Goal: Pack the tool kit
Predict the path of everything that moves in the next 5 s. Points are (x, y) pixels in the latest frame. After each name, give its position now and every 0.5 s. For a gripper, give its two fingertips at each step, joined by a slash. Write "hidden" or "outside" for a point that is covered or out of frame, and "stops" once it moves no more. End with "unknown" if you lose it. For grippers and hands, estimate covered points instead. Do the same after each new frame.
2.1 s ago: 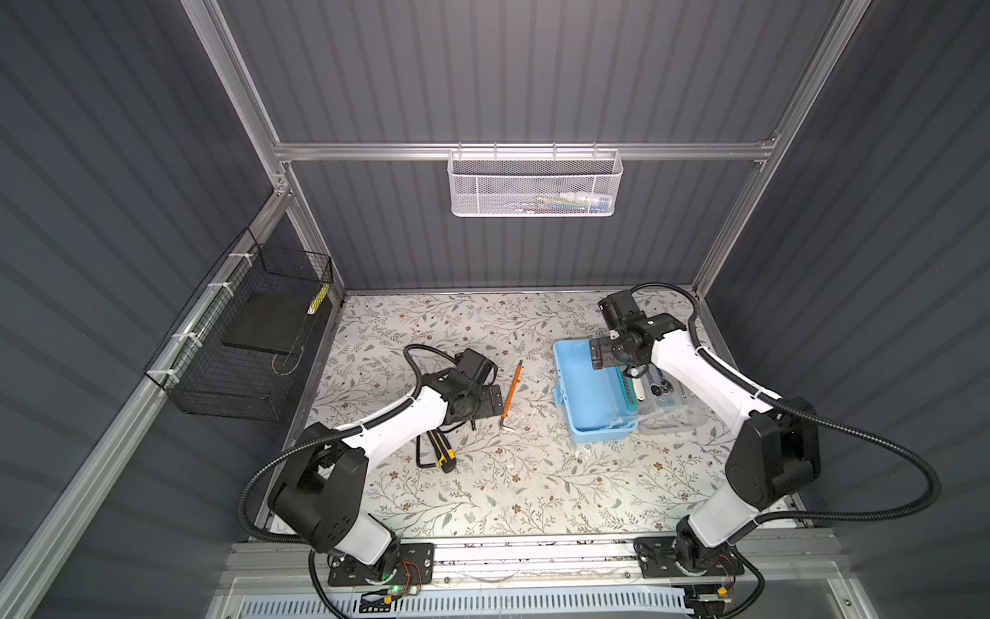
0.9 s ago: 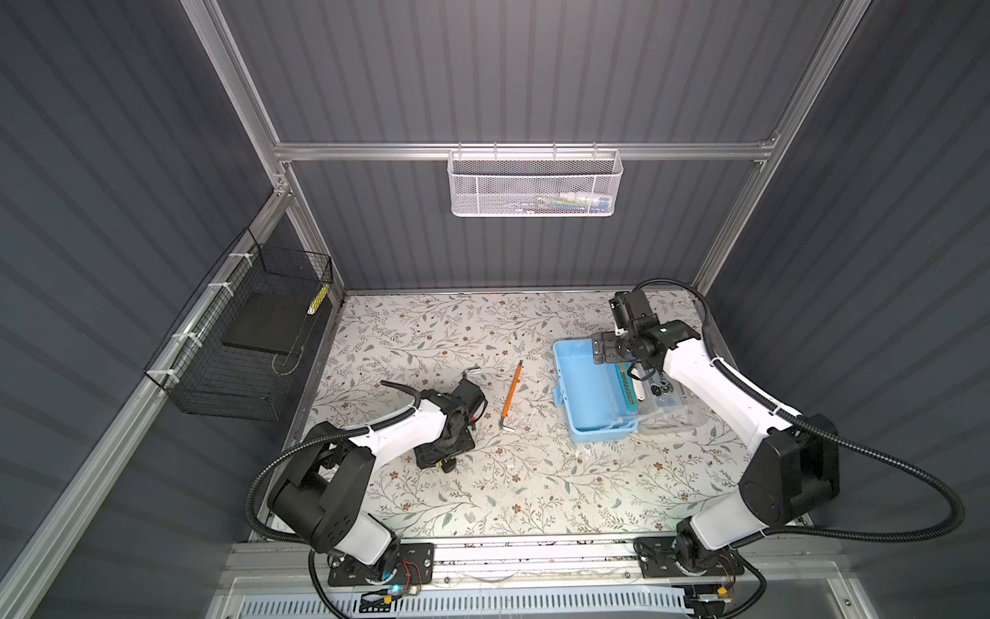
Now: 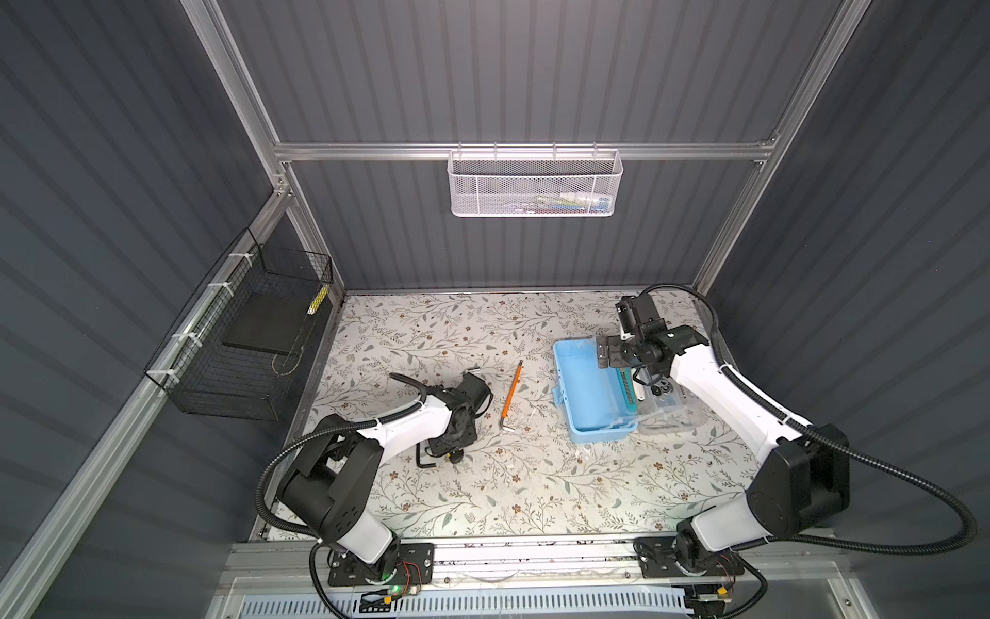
yellow and black utility knife: (449, 436) hidden hidden (544, 373) hidden (548, 387) (558, 387) (606, 366) (624, 370) (619, 380) (614, 388)
robot's left gripper: (443, 445)/(458, 440) (479, 404)/(495, 402) (517, 391)/(533, 394) (534, 386)/(550, 390) (545, 385)/(560, 390) (554, 380)/(571, 385) (539, 378)/(563, 385) (507, 377)/(532, 381) (507, 385)/(532, 390) stops
robot's right gripper: (602, 349)/(641, 347) (584, 354)/(615, 355) (564, 348)/(587, 352) (554, 350)/(570, 355) (549, 353)/(561, 357) (553, 358)/(555, 359) (560, 360)/(563, 361) (621, 328)/(624, 328) (621, 344)/(625, 343) (608, 351)/(611, 351) (606, 349)/(620, 349)

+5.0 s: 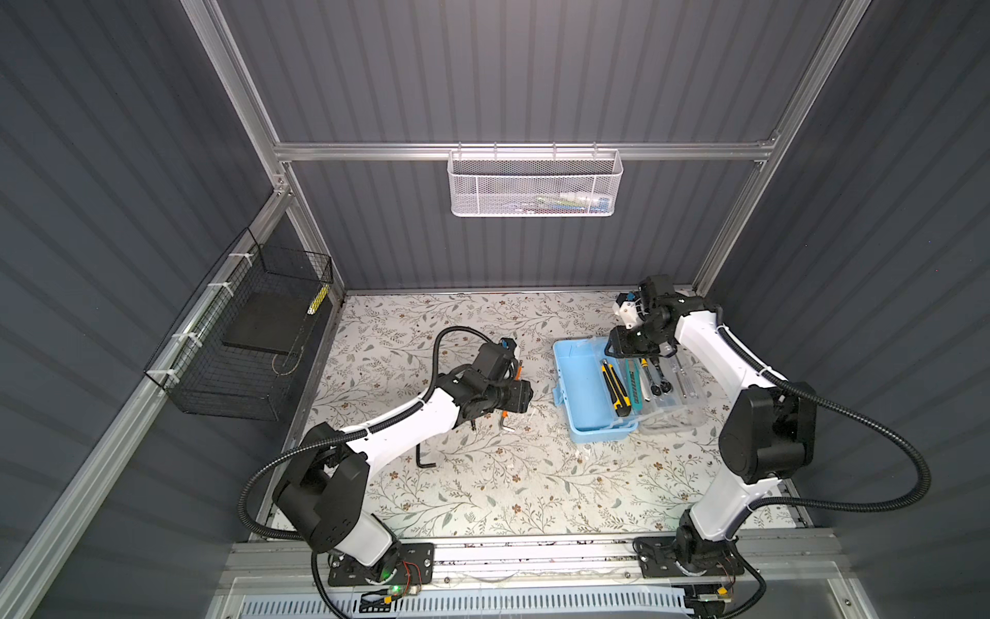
orange hex key: (510, 395) (510, 395) (510, 395) (510, 395) (510, 393) (519, 373) (531, 366) (538, 365) (544, 363) (561, 364) (583, 380)
robot's left gripper: (507, 390)/(531, 394) (498, 391)/(532, 397) (493, 402)/(519, 405) (498, 403)/(509, 404) (506, 403)/(509, 404) (516, 383)/(519, 383) (529, 381)/(532, 381) (538, 379)/(541, 379) (538, 377)/(545, 377) (494, 370)/(529, 369) (454, 395)/(491, 391)
robot's right gripper: (606, 350)/(620, 349) (606, 347)/(637, 348) (611, 344)/(645, 349) (614, 350)/(648, 355) (606, 351)/(638, 357) (572, 358)/(592, 363) (541, 353)/(557, 358) (533, 352)/(542, 355) (536, 354)/(539, 355) (557, 350)/(560, 351) (581, 360)/(584, 360)

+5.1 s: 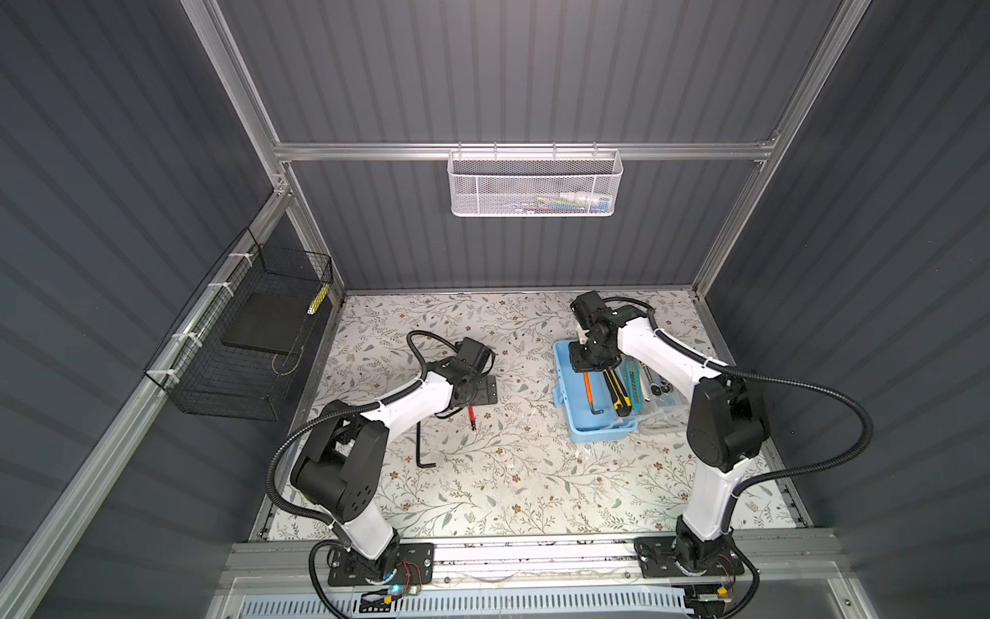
red hex key: (470, 407) (470, 407) (470, 407) (470, 407) (472, 405) (478, 399) (499, 383) (525, 379) (534, 374) (542, 373) (551, 376)
robot's left gripper: (452, 396)/(488, 393) (451, 400)/(487, 397) (453, 404)/(484, 402) (460, 408)/(477, 407) (470, 405)/(473, 405) (476, 401)/(479, 401) (499, 388)/(502, 387) (526, 383)/(529, 383) (532, 379)/(535, 379) (540, 374)/(543, 373) (516, 378)/(546, 372)
robot's right gripper: (579, 364)/(583, 364) (576, 369)/(580, 369) (572, 373)/(579, 372) (566, 363)/(583, 362) (566, 358)/(586, 357) (559, 353)/(578, 354) (536, 352)/(552, 356) (526, 350)/(540, 353) (526, 354)/(536, 356) (532, 354)/(535, 355) (543, 360)/(546, 361)

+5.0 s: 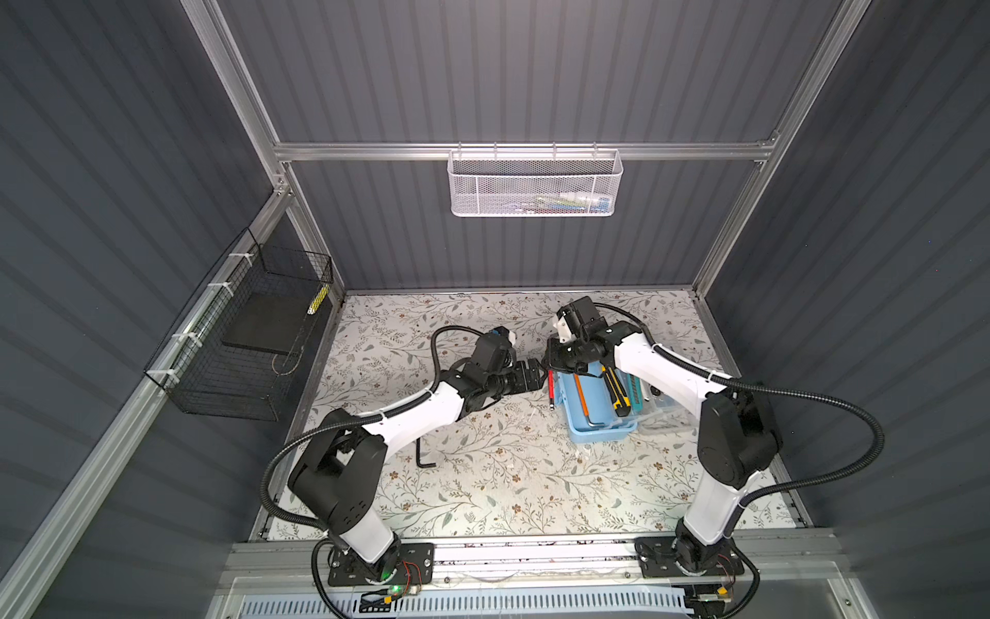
red hex key: (551, 376) (577, 387) (581, 394) stops
black hex key: (421, 441) (421, 441) (421, 441) (421, 441) (421, 441) (430, 436) (446, 425) (471, 391) (499, 373) (510, 363) (517, 362)
robot's left gripper: (516, 378)/(546, 372) (451, 384)/(487, 374) (417, 406)/(454, 396) (402, 420)/(440, 410) (406, 427)/(429, 420) (420, 429)/(426, 427) (439, 422)/(442, 421) (465, 388)/(467, 387) (498, 367)/(500, 366) (507, 360)/(509, 359) (515, 356)/(517, 355)
robot's right gripper: (543, 360)/(546, 361) (573, 363)/(576, 363) (572, 375)/(575, 374) (566, 376)/(576, 375) (562, 367)/(579, 367) (561, 363)/(578, 363) (561, 359)/(579, 359) (534, 362)/(548, 363) (515, 370)/(527, 371) (511, 373)/(521, 374) (511, 373)/(516, 373)

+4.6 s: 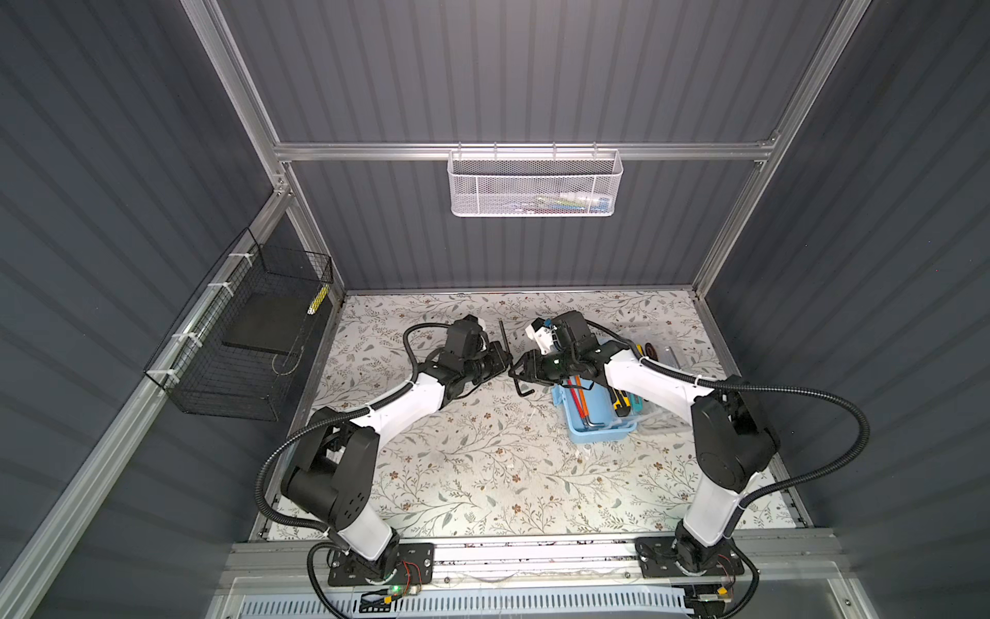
black hex key: (512, 361) (518, 362) (527, 364) (561, 369) (578, 382) (576, 395) stops
robot's left gripper: (510, 358)/(512, 357) (515, 355)/(517, 354) (501, 362)/(524, 349) (474, 374)/(505, 360) (471, 376)/(502, 361) (471, 378)/(502, 363) (470, 381)/(501, 366) (472, 391)/(503, 377) (477, 391)/(508, 379) (489, 390)/(522, 381) (491, 389)/(525, 381)
robot's right gripper: (509, 372)/(519, 374) (512, 373)/(515, 373) (521, 378)/(523, 379) (568, 374)/(570, 375) (581, 392)/(583, 392) (581, 393)/(586, 393) (576, 394)/(589, 393) (568, 373)/(597, 372) (581, 370)/(617, 372) (600, 362)/(638, 365) (617, 369)/(655, 374)

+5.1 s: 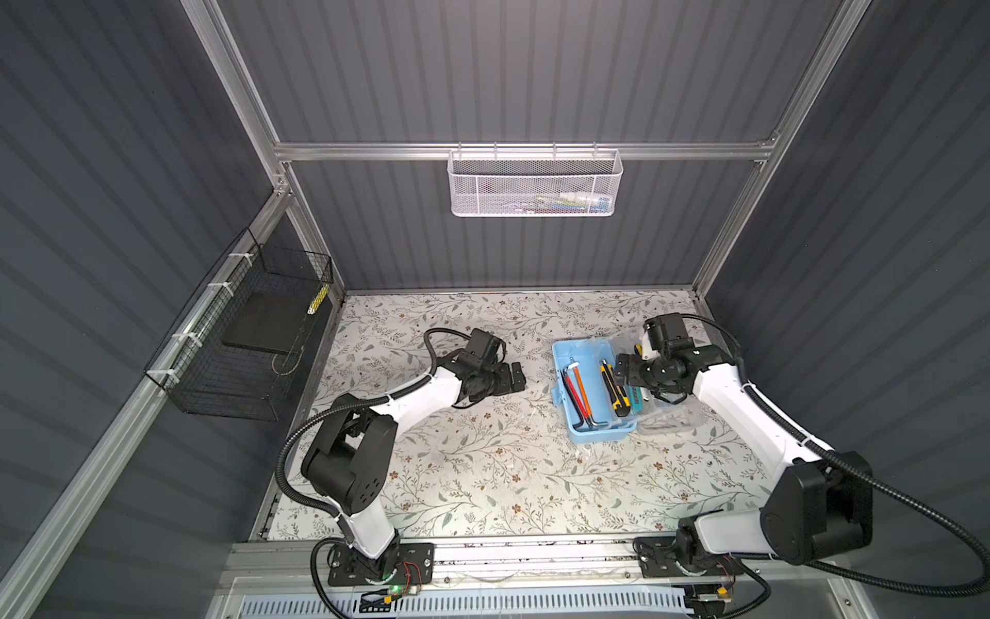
yellow and black utility knife: (614, 388) (611, 388) (601, 386) (572, 383) (556, 384) stops
orange hex key: (582, 395) (581, 394) (573, 392) (546, 386) (532, 389) stops
red hex key: (577, 399) (575, 398) (566, 396) (539, 389) (525, 392) stops
black hex key: (574, 402) (571, 400) (562, 396) (534, 389) (521, 392) stops
blue toolbox with clear lid: (620, 388) (618, 387) (609, 384) (582, 381) (567, 382) stops
robot's left gripper: (491, 389)/(525, 381) (488, 390)/(522, 382) (487, 391)/(521, 383) (487, 390)/(521, 383) (496, 392)/(522, 387) (501, 402)/(516, 398) (503, 407)/(521, 403) (496, 396)/(527, 393) (495, 385)/(530, 382) (496, 388)/(523, 386) (502, 396)/(513, 395)
robot's right gripper: (615, 370)/(652, 375) (608, 371)/(641, 376) (595, 370)/(625, 373) (566, 370)/(595, 371) (552, 373)/(580, 373) (543, 375)/(572, 375) (542, 378)/(575, 377) (566, 358)/(600, 360) (611, 368)/(644, 377) (602, 368)/(630, 377) (600, 369)/(624, 379)

